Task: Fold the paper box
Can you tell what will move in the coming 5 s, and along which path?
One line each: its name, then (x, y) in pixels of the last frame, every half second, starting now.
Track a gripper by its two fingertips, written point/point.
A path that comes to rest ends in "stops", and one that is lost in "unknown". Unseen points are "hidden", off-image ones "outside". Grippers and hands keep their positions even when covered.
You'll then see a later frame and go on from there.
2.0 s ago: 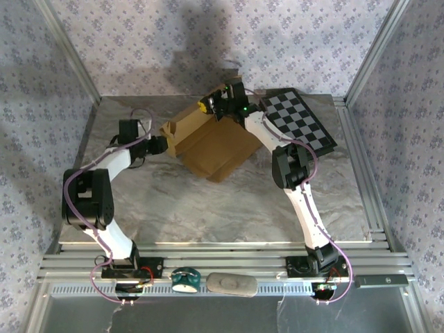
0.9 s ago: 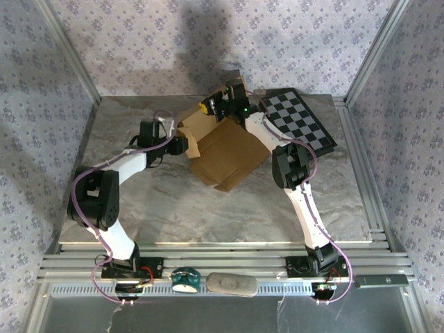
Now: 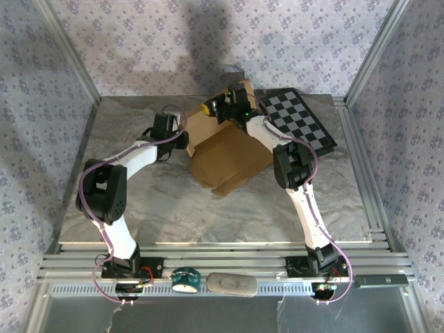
brown cardboard box: (228, 139) (230, 141) (231, 143) (230, 144) (231, 144) (232, 144) (230, 146) (227, 148) (226, 147) (221, 143) (215, 142)
robot's left gripper: (179, 138)/(185, 137) (180, 138)/(186, 138) (182, 142)/(188, 142) (182, 142)/(186, 142) (183, 141)/(184, 141) (184, 140)/(185, 140) (182, 137)/(184, 137) (180, 140)/(182, 139) (178, 138)/(183, 137) (177, 138)/(178, 138) (168, 138)/(169, 137)
robot's right gripper: (202, 107)/(202, 107) (204, 108)/(204, 108) (210, 112)/(210, 112) (211, 114)/(211, 114) (213, 114)/(213, 114) (214, 114)/(214, 114) (215, 115)/(215, 115) (212, 116)/(212, 116) (213, 116)/(213, 116) (213, 115)/(213, 120) (243, 93)/(245, 106)

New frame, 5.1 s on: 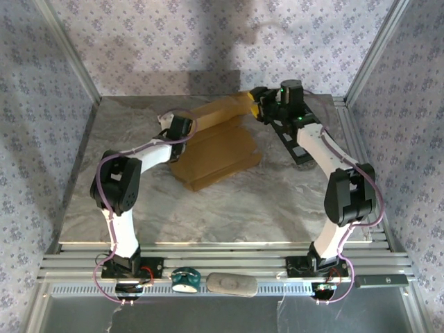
brown cardboard box: (214, 142) (214, 133) (222, 106) (219, 95) (217, 84) (234, 87) (240, 112) (238, 122) (238, 124) (238, 124) (239, 121)
robot's left gripper: (167, 137)/(168, 137) (168, 122)/(169, 122) (170, 98)/(170, 98) (172, 92)/(173, 91) (174, 93)/(174, 92) (180, 89)/(181, 88) (186, 95)/(187, 95) (188, 99)/(189, 99) stops
robot's right gripper: (249, 95)/(251, 107) (271, 92)/(276, 103) (281, 74)/(288, 84) (296, 78)/(304, 86) (290, 81)/(299, 88) (280, 70)/(289, 77) (274, 50)/(283, 58) (269, 64)/(276, 74) (273, 69)/(280, 79) (270, 70)/(276, 79) (268, 73)/(268, 73)

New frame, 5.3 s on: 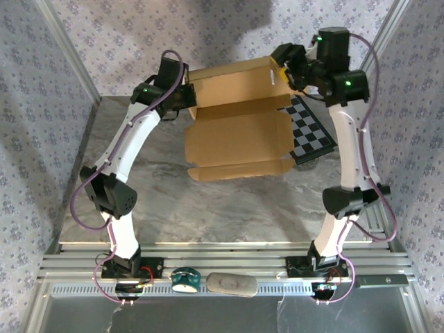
brown cardboard box: (240, 119) (239, 100) (242, 97) (242, 95) (241, 94) (240, 94) (240, 94) (240, 89) (235, 95) (234, 99) (234, 101)
robot's left gripper: (187, 98)/(188, 98) (183, 96)/(184, 96) (186, 95)/(187, 95) (187, 94)/(187, 94) (186, 94)/(187, 93) (186, 94)/(187, 93) (186, 93)/(187, 93) (183, 92)/(184, 91) (179, 92)/(180, 91) (179, 96)/(180, 96) (180, 97)/(181, 97)
robot's right gripper: (274, 57)/(281, 71) (310, 81)/(312, 90) (293, 72)/(294, 81) (279, 71)/(281, 80) (272, 72)/(274, 80) (269, 73)/(271, 79) (270, 78)/(270, 78) (283, 64)/(290, 72) (303, 34)/(320, 36) (288, 45)/(306, 37) (278, 45)/(285, 41)

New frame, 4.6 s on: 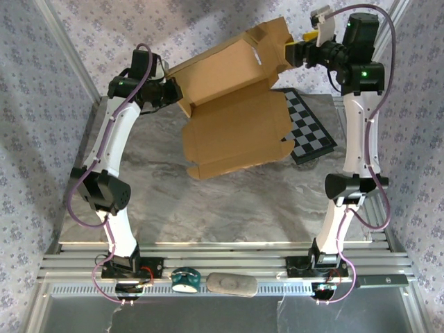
brown cardboard box: (234, 100) (234, 101) (235, 102) (235, 105) (234, 104) (235, 105) (235, 105) (233, 106) (232, 108) stops
robot's left gripper: (179, 97)/(180, 96) (180, 97)/(181, 97) (180, 98)/(181, 97) (180, 99)/(181, 98) (182, 99)/(183, 98) (186, 99)/(187, 99) (188, 101)/(189, 101) (189, 102)/(190, 102) stops
robot's right gripper: (285, 46)/(302, 38) (278, 45)/(284, 41) (275, 44)/(275, 44) (253, 58)/(268, 51) (328, 29)/(346, 29) (308, 43)/(314, 49) (284, 48)/(288, 51) (273, 55)/(278, 57) (260, 63)/(265, 64) (253, 68)/(261, 68) (251, 72)/(266, 68)

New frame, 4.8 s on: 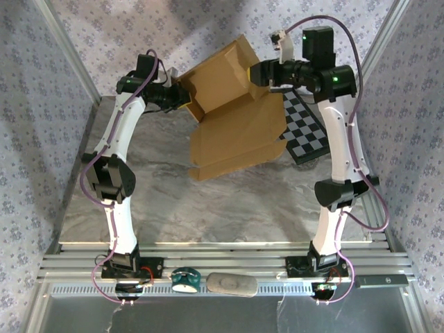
brown cardboard box: (232, 110) (237, 112) (243, 114) (248, 117) (244, 118) (242, 118) (245, 118) (249, 117) stops
robot's left gripper: (190, 102)/(190, 102) (195, 104)/(196, 104) (197, 107)/(198, 107) (201, 110)/(201, 110) (196, 112)/(197, 111) stops
robot's right gripper: (249, 72)/(261, 70) (254, 73)/(271, 67) (262, 70)/(272, 66) (276, 67)/(277, 66) (271, 67)/(272, 67) (268, 69)/(268, 68) (267, 70)/(272, 66) (266, 67)/(276, 62) (269, 60)/(282, 54) (267, 51)/(272, 48) (268, 47)/(269, 46)

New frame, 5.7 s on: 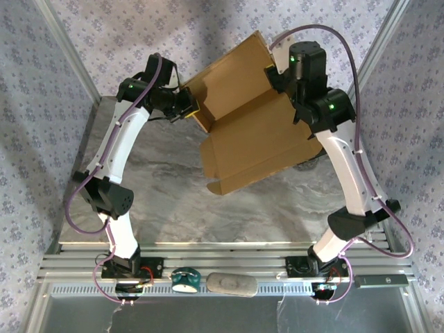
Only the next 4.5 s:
brown cardboard box: (252, 114) (252, 113) (253, 112) (253, 110) (251, 114) (248, 117) (246, 119) (244, 122) (241, 123) (239, 124)
robot's left gripper: (195, 111)/(196, 111) (195, 111)/(196, 111) (196, 111)/(197, 111) (196, 110)/(197, 109) (194, 109)/(195, 109) (192, 105)/(193, 105) (189, 108)/(190, 108) (184, 111)/(186, 110) stops
robot's right gripper: (274, 66)/(293, 56) (271, 64)/(278, 60) (277, 60)/(278, 59) (277, 53)/(278, 52) (273, 57)/(297, 47) (274, 50)/(292, 52) (275, 59)/(294, 53) (281, 77)/(298, 67) (288, 68)/(301, 62) (269, 70)/(277, 68)

